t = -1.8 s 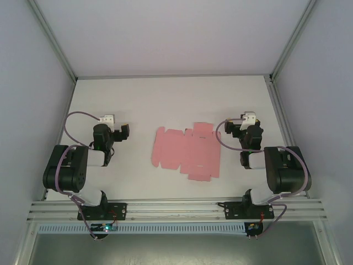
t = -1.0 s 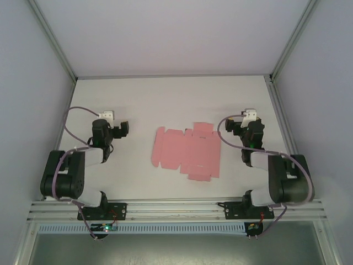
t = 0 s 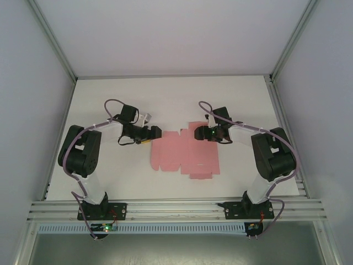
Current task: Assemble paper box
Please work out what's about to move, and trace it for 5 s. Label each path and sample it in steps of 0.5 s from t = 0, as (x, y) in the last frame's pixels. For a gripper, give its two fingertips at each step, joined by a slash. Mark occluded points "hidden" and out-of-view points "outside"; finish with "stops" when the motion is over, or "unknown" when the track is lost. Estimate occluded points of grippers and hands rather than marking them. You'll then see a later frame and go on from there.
pink paper box: (186, 150) (187, 138) (189, 127) (193, 119) (194, 121) (188, 136) (184, 148) (184, 147) (185, 145) (183, 141) (182, 133)
robot's left gripper: (152, 140)/(163, 137) (164, 136)/(164, 136) (168, 117)/(168, 117) (170, 113)/(170, 113) (167, 108)/(167, 108) (145, 112)/(160, 114) (134, 113)/(150, 109) (149, 113)/(162, 107) (163, 120)/(175, 119) (165, 122)/(178, 121) (154, 119)/(168, 116)
robot's right gripper: (196, 135)/(206, 136) (198, 132)/(208, 133) (222, 123)/(231, 124) (219, 125)/(222, 124) (219, 125)/(220, 124) (210, 128)/(210, 128) (201, 132)/(201, 132) (196, 128)/(196, 127) (199, 126)/(199, 126) (198, 126)/(198, 125) (205, 119)/(205, 119)

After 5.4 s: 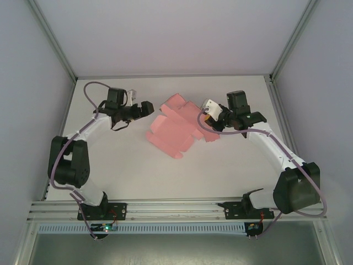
pink paper box: (181, 125) (182, 124) (184, 124) (187, 125) (190, 126) (188, 126) (182, 131) (174, 137) stops
robot's left gripper: (141, 115)/(154, 109) (162, 117)/(170, 113) (162, 120)/(172, 118) (144, 121)/(157, 118) (149, 102)/(160, 96) (146, 104)/(158, 101) (134, 119)/(146, 114) (145, 123)/(153, 119) (160, 128)/(163, 128) (156, 126)/(161, 127) (160, 127)/(164, 128)
robot's right gripper: (205, 118)/(205, 118) (205, 118)/(205, 118) (208, 119)/(208, 118) (204, 118)/(204, 118) (202, 114)/(202, 113) (201, 107)/(201, 107) (184, 120)/(184, 120) (184, 115)/(184, 115) (184, 115)/(184, 115) (184, 118)/(184, 118) (184, 120)/(184, 120)

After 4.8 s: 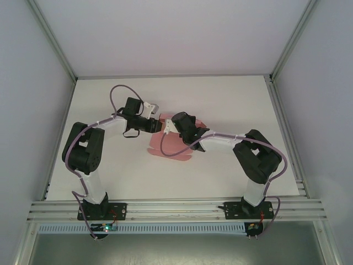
robot's left gripper: (160, 126)/(164, 127) (159, 128)/(164, 130) (159, 126)/(165, 129) (148, 124)/(160, 130) (146, 129)/(157, 131) (155, 125)/(161, 128) (162, 125)/(167, 128) (164, 123)/(168, 126) (165, 122)/(165, 122) (165, 123)/(165, 123) (164, 109)/(165, 109)
robot's right gripper: (184, 119)/(184, 119) (183, 123)/(183, 122) (185, 119)/(185, 119) (185, 119)/(185, 119) (185, 119)/(185, 119) (185, 119)/(185, 119) (186, 118)/(186, 117) (187, 120)/(187, 119) (189, 120)/(189, 120) (188, 124)/(189, 120) (190, 105)/(207, 87)

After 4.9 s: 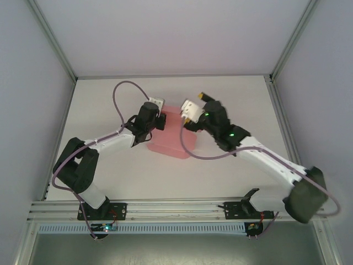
pink paper box: (176, 132) (176, 126) (176, 120) (179, 120) (180, 116) (181, 112) (181, 112) (180, 113) (181, 112) (182, 109) (182, 109)
robot's left gripper: (163, 115)/(164, 115) (166, 103)/(166, 103) (163, 105)/(163, 105) (165, 105)/(166, 105) (166, 100)/(166, 100) (166, 97)/(167, 97) (166, 99)/(167, 99) stops
robot's right gripper: (185, 116)/(198, 97) (198, 94)/(217, 81) (191, 100)/(205, 90) (202, 98)/(217, 89) (191, 94)/(207, 85) (207, 101)/(226, 92) (210, 108)/(228, 99) (194, 102)/(210, 93) (219, 95)/(239, 87) (215, 112)/(232, 107) (207, 100)/(225, 93)

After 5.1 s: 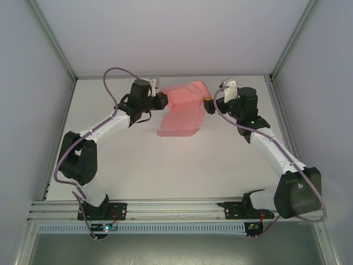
pink paper box: (183, 109) (180, 110) (180, 111) (179, 112) (178, 111) (183, 109) (184, 109) (182, 109) (176, 110) (159, 112) (169, 124)
robot's left gripper: (168, 99)/(169, 99) (168, 99)/(168, 99) (164, 99)/(165, 99) (166, 100)/(166, 100) (165, 101)/(166, 101) (166, 102)/(166, 102) (170, 102)/(170, 102) (173, 107)/(173, 107) (167, 95)/(168, 95) (176, 98)/(176, 100) (192, 128)/(191, 129)
robot's right gripper: (206, 98)/(224, 90) (192, 98)/(210, 88) (212, 97)/(229, 86) (207, 93)/(213, 89) (190, 106)/(195, 100) (194, 93)/(196, 92) (202, 86)/(203, 85) (201, 91)/(210, 88) (227, 78)/(249, 75) (240, 93)/(260, 94) (239, 99)/(257, 102)

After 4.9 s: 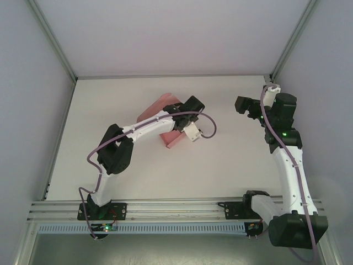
pink paper box: (166, 120) (179, 142) (179, 141) (179, 140) (179, 139) (179, 129) (184, 122) (186, 122) (187, 123) (188, 124) (189, 128)
robot's left gripper: (189, 121)/(188, 122) (205, 134)/(189, 145) (193, 96)/(198, 120) (154, 116)/(168, 128) (158, 126)/(166, 133) (161, 124)/(161, 124) (170, 112)/(170, 112) (173, 110)/(173, 110) (176, 114)/(176, 114) (176, 123)/(176, 123) (165, 127)/(180, 131)
robot's right gripper: (240, 97)/(259, 101) (233, 103)/(251, 106) (217, 107)/(231, 98) (196, 124)/(200, 111) (196, 126)/(198, 117) (194, 118)/(194, 118) (199, 114)/(199, 114) (198, 114)/(198, 114) (199, 120)/(199, 120) (201, 125)/(201, 125) (203, 138)/(203, 138)

